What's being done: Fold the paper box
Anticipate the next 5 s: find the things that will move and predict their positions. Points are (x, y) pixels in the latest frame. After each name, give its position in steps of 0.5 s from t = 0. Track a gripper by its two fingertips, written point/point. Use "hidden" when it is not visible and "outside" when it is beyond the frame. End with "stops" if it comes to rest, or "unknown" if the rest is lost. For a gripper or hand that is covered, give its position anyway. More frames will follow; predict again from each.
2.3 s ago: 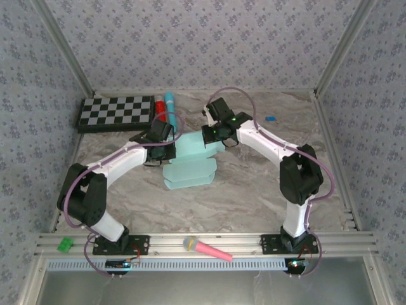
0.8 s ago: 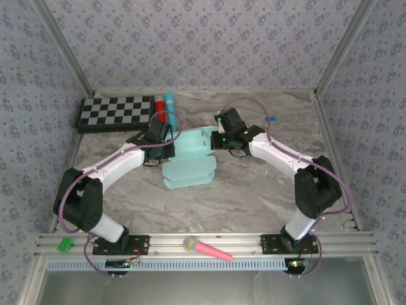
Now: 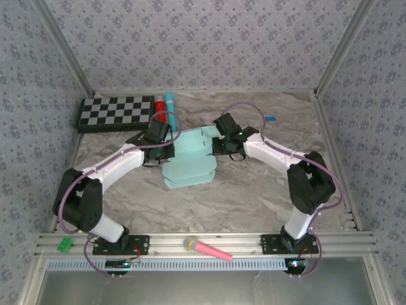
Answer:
robot's left gripper: (167, 151)/(168, 150) (166, 152)/(168, 151) (167, 151)/(168, 151) (167, 152)/(168, 152) (165, 152)/(167, 151) (169, 147)/(170, 148) (171, 146)/(173, 146) stops
robot's right gripper: (219, 148)/(219, 148) (211, 145)/(213, 145) (205, 146)/(207, 146) (204, 148)/(205, 148) (215, 143)/(217, 143) (239, 136)/(243, 136) (229, 138)/(234, 137) (219, 144)/(223, 142) (213, 145)/(217, 142) (212, 149)/(217, 145) (209, 149)/(215, 144)

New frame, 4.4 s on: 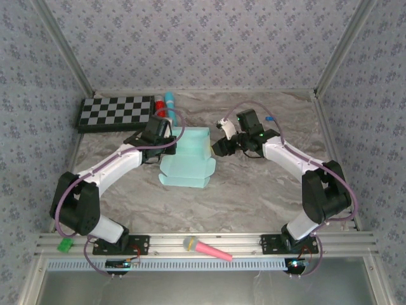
mint green paper box: (189, 158) (189, 157) (190, 155) (192, 153) (192, 153) (193, 153) stops
robot's right gripper: (212, 149)/(217, 145) (210, 149)/(215, 144) (207, 149)/(212, 144) (204, 143)/(211, 138) (204, 141)/(211, 136) (207, 139)/(211, 136) (209, 137)/(212, 135) (211, 134)/(213, 133) (212, 134)/(213, 134) stops

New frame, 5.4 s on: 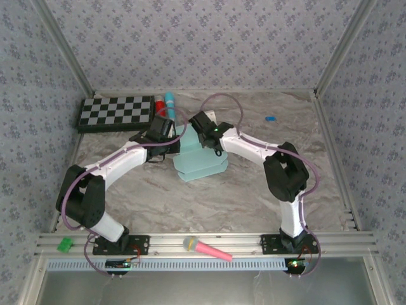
mint green paper box: (197, 151) (198, 150) (198, 151) (197, 151) (196, 151) (197, 149) (197, 148) (199, 149) (203, 153) (208, 159) (204, 160)
robot's left gripper: (174, 144)/(175, 144) (175, 143)/(176, 143) (175, 143)/(176, 143) (175, 144)/(176, 144) (174, 143)/(176, 143) (173, 145)/(175, 145) (171, 146)/(172, 146) (176, 154)/(177, 154) (186, 171)/(186, 170) (194, 178)/(194, 177) (194, 182)/(197, 175)
robot's right gripper: (214, 135)/(215, 135) (215, 134)/(216, 134) (214, 135)/(217, 134) (214, 135)/(222, 133) (213, 136)/(223, 133) (208, 137)/(219, 135) (214, 139)/(225, 136) (245, 133)/(258, 133) (263, 143)/(276, 145) (264, 147)/(276, 149) (263, 147)/(276, 149)

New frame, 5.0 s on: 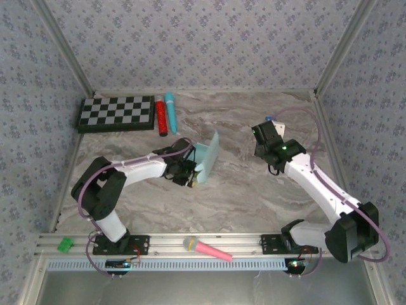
robot's left gripper: (194, 182)/(197, 175) (188, 174)/(196, 161) (163, 156)/(174, 148) (173, 151)/(173, 151) (179, 157)/(179, 157) (184, 169)/(184, 169) (190, 176)/(190, 176) (181, 165)/(181, 165) (175, 147)/(175, 147) (181, 155)/(182, 155) (183, 166)/(183, 166)
robot's right gripper: (263, 147)/(276, 149) (259, 150)/(271, 152) (245, 156)/(256, 158) (230, 164)/(233, 165) (224, 164)/(225, 164) (221, 159)/(221, 159) (215, 149)/(215, 149) (237, 142)/(237, 142) (239, 174)/(239, 174) (230, 175)/(230, 175) (229, 161)/(229, 161)

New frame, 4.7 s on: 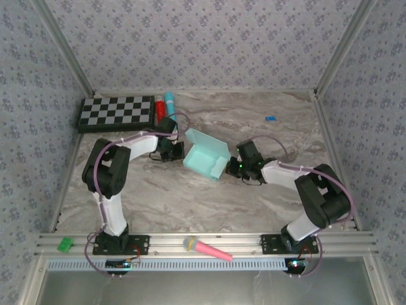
robot's left gripper: (182, 158)/(182, 158) (184, 169)/(184, 169) (173, 167)/(176, 166) (155, 154)/(171, 156) (162, 157)/(174, 161) (174, 152)/(182, 157) (182, 146)/(186, 148) (186, 146)/(186, 147) stops
robot's right gripper: (228, 169)/(228, 169) (230, 157)/(230, 157) (234, 156)/(234, 156) (241, 156)/(245, 156) (239, 158)/(244, 159) (238, 157)/(243, 157) (236, 160)/(241, 160) (231, 156)/(236, 157) (229, 157)/(235, 157) (227, 161)/(234, 161) (225, 162)/(231, 163)

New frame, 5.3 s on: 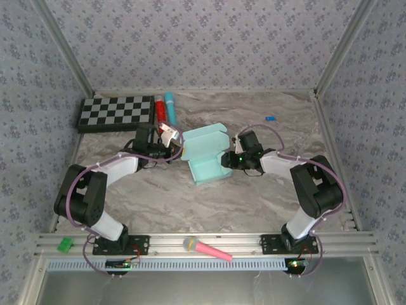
robot's right gripper: (223, 162)/(230, 162) (223, 161)/(230, 162) (225, 161)/(229, 161) (226, 160)/(228, 160) (227, 161)/(228, 161) (228, 161)/(229, 161) (227, 162)/(229, 162) (228, 162)/(234, 162) (230, 160)/(240, 162) stops

